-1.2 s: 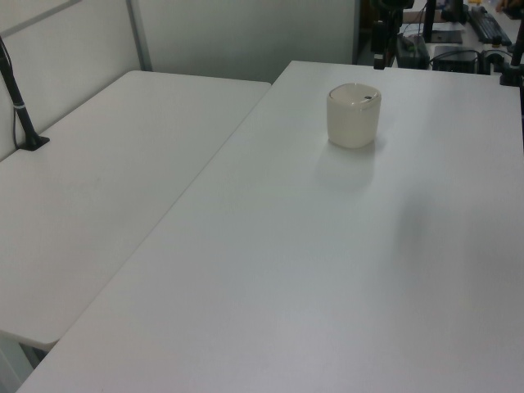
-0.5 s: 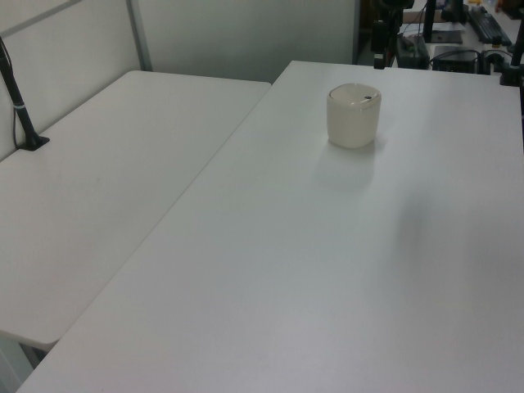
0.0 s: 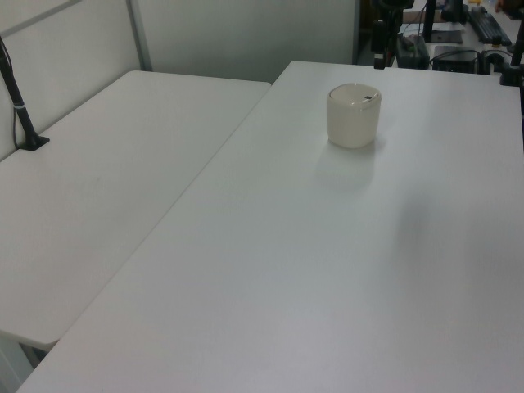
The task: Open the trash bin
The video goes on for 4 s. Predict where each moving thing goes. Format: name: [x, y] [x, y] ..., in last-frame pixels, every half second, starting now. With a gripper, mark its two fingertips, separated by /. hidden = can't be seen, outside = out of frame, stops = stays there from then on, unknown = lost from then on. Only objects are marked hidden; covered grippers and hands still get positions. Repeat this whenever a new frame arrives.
white trash bin lid: [354, 93] [354, 93] [354, 93] [354, 93] [354, 93] [354, 93] [353, 93] [352, 93] [342, 74]
gripper: [390, 51]/[379, 68] [386, 62]/[383, 68] [386, 64]/[386, 64] [391, 51]/[391, 51] [391, 53]/[390, 53] [383, 72]/[383, 73] [368, 91]/[368, 91] [363, 98]/[363, 98] [365, 80]/[365, 80]

